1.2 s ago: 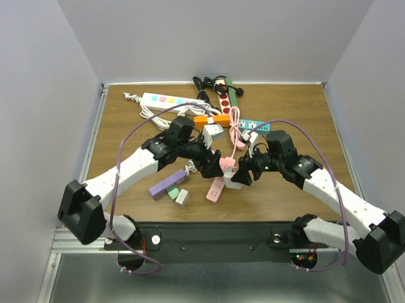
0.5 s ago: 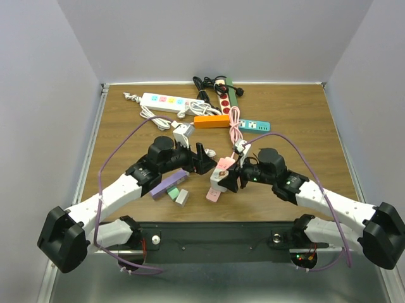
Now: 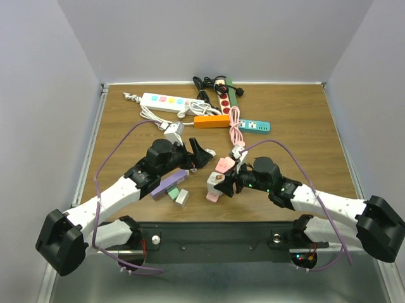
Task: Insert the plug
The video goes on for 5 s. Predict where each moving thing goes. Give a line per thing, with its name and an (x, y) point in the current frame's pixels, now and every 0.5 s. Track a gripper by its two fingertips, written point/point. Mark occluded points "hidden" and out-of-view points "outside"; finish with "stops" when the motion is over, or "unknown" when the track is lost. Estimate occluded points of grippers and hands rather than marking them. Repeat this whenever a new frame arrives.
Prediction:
white cube plug adapter: (215, 183) (213, 184) (213, 185) (213, 186) (214, 187) (214, 187) (214, 187) (214, 187) (215, 187) (216, 188) (216, 192)
orange power strip: (212, 121) (212, 121) (212, 121) (212, 121) (212, 121) (212, 121) (211, 126) (210, 130) stops
robot's left gripper: (196, 155)/(212, 156) (195, 156)/(212, 156) (195, 156)/(212, 156) (195, 156)/(212, 156) (196, 159)/(212, 160) (203, 172)/(218, 175) (204, 183)/(218, 184) (205, 185)/(215, 185) (208, 182)/(212, 183) (208, 184)/(212, 184) (209, 192)/(212, 192)
robot's right gripper: (213, 186)/(220, 176) (210, 187)/(217, 177) (211, 189)/(218, 179) (211, 190)/(218, 180) (212, 192)/(219, 182) (212, 193)/(219, 183) (212, 193)/(220, 183) (211, 193)/(220, 184) (211, 193)/(220, 185) (209, 193)/(220, 186) (209, 202)/(221, 194)

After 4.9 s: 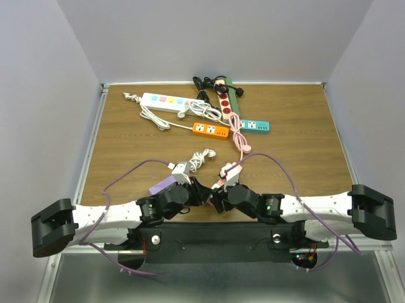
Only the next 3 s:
robot's left gripper: (208, 192)/(212, 192) (208, 192)/(212, 192) (204, 193)/(207, 193) (197, 197)/(208, 195) (193, 192)/(210, 190) (160, 143)/(180, 137) (152, 133)/(173, 128)
robot's right gripper: (209, 202)/(221, 193) (208, 201)/(220, 193) (205, 202)/(217, 191) (207, 202)/(219, 192) (211, 200)/(230, 189) (251, 151)/(272, 151) (268, 141)/(288, 145)

